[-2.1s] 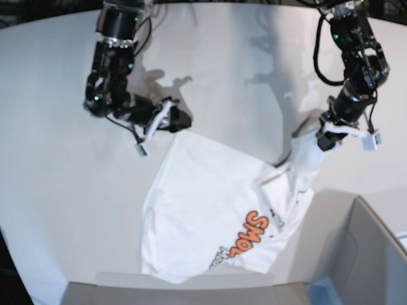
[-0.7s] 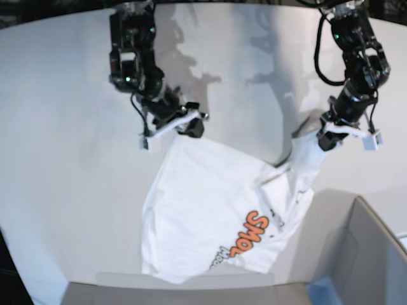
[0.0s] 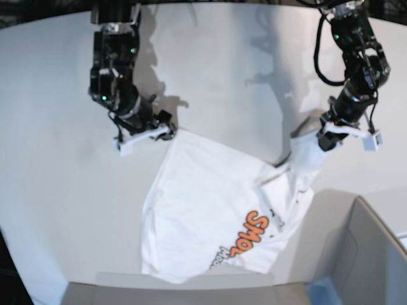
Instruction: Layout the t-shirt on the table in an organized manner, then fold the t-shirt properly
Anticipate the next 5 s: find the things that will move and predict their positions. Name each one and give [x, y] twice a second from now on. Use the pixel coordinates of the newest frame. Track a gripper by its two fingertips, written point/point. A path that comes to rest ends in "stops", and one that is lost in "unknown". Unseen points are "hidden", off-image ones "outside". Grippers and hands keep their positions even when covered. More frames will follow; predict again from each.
white printed t-shirt: [219, 207] [219, 207] [213, 203] [233, 229] [212, 261] [214, 262] [286, 288] [221, 233] [218, 191] [211, 176] [205, 155]
robot's left gripper: [315, 150]/[314, 151] [315, 150]/[314, 151] [314, 157]/[313, 157] [346, 261]/[345, 262] outside outside outside [334, 202]/[334, 203] [324, 143]/[323, 144] [328, 100]/[327, 101] [319, 68]/[318, 68]
robot's right gripper: [168, 134]/[161, 129] [181, 151]/[174, 145] [155, 160]/[154, 159] [108, 267]/[107, 267] outside outside outside [85, 257]/[84, 258] [85, 181]/[84, 181] [76, 132]/[76, 132] [67, 98]/[67, 99]

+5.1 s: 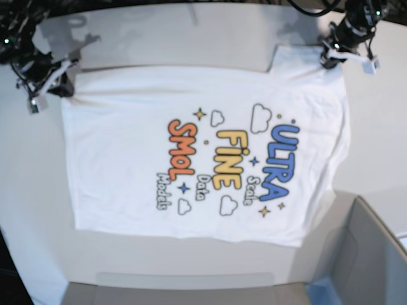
white printed t-shirt: [204, 151] [206, 158] [202, 172] [199, 178] [197, 179] stops
robot's left gripper: [319, 67]/[318, 68] [336, 100]/[335, 101] [334, 151]/[333, 151] [317, 173]/[316, 173] [309, 175]/[308, 176] [307, 183]/[306, 184] [309, 177]/[302, 182] [311, 188]/[305, 192] [341, 190]/[336, 196] [306, 153]/[305, 153] [296, 145]/[296, 145]
robot's right gripper: [68, 96]/[67, 96] [64, 122]/[63, 122] [69, 139]/[69, 139] [70, 149]/[69, 149] [70, 146]/[70, 146] [71, 159]/[70, 159] [71, 171]/[64, 171] [67, 191]/[58, 192] [52, 194]/[44, 195] [86, 163]/[85, 163] [124, 137]/[124, 137]

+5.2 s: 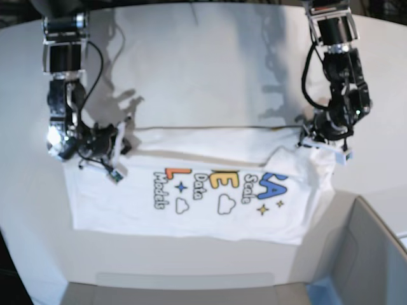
white printed t-shirt: [197, 182] [197, 183] [197, 184] [196, 184] [191, 179] [188, 176] stops
robot's left gripper: [296, 146]/[296, 146] [296, 145]/[296, 145] [298, 155]/[297, 155] [299, 144]/[298, 144] [302, 144]/[299, 145] [304, 142]/[297, 144] [303, 136]/[296, 138] [298, 136]/[292, 138] stops
robot's right gripper: [125, 148]/[125, 148] [119, 179]/[119, 179] [86, 161]/[86, 161] [78, 153]/[78, 153] [46, 151]/[45, 151] [21, 133]/[11, 133] [41, 133]/[34, 131] [40, 138]/[33, 136] [44, 145]/[37, 143] [42, 141]/[36, 138] [60, 151]/[53, 149]

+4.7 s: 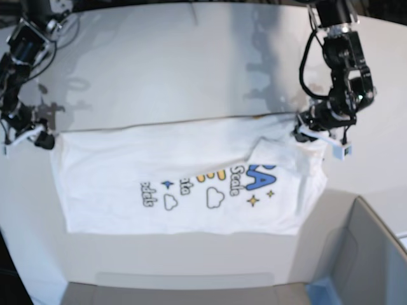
white printed t-shirt: [188, 176] [188, 176] [189, 176] [189, 176] [188, 174] [184, 171] [180, 167] [178, 144] [175, 127] [173, 120] [173, 117]
robot's left gripper: [297, 136]/[291, 138] [297, 136]/[290, 138] [297, 136]/[290, 138] [326, 139]/[313, 145] [325, 123]/[310, 128] [316, 122]/[301, 125] [305, 115]/[303, 115] [303, 81]/[301, 81] [302, 65]/[300, 65] [304, 53]/[298, 52] [305, 54]/[296, 53]
robot's right gripper: [50, 147]/[44, 144] [61, 152]/[55, 150] [61, 152]/[61, 152] [57, 150]/[57, 150] [57, 149]/[57, 149] [55, 148]/[54, 148] [48, 141]/[47, 141] [49, 112]/[48, 112] [33, 92]/[32, 92] [33, 89]/[27, 90] [18, 94]/[9, 94]

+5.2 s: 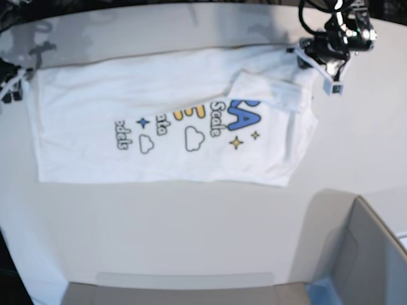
white printed t-shirt: [173, 116] [173, 116] [174, 117] [173, 118] [173, 119] [173, 119] [173, 119] [173, 119] [160, 109] [158, 107] [157, 106]
robot's left gripper: [306, 59]/[297, 58] [307, 62]/[297, 61] [326, 71]/[316, 71] [342, 90]/[333, 91] [281, 180]/[267, 177] [283, 176]/[270, 174] [272, 170]/[270, 169] [273, 174]/[272, 173] [264, 112]/[263, 111] [264, 110]/[258, 107] [262, 125]/[251, 118]
robot's right gripper: [18, 100]/[9, 101] [67, 118]/[58, 121] [77, 112]/[77, 112] [73, 115]/[73, 115] stops

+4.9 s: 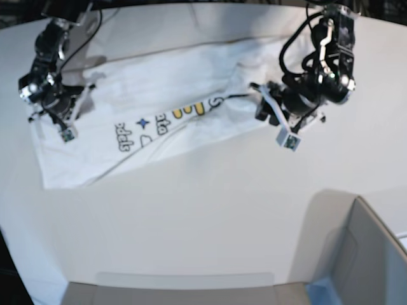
white printed t-shirt: [157, 106] [157, 106] [157, 106] [157, 106] [163, 109] [171, 114] [170, 114] [164, 109] [162, 106] stops
robot's left gripper: [262, 115]/[251, 109] [243, 123]/[230, 109] [248, 121]/[236, 108] [251, 120]/[240, 109] [246, 116]/[244, 114] [268, 165]/[266, 163] [256, 181]/[253, 179] [242, 109]/[240, 108] [223, 82]/[222, 81] [210, 98]/[209, 97] [205, 74]/[204, 73]

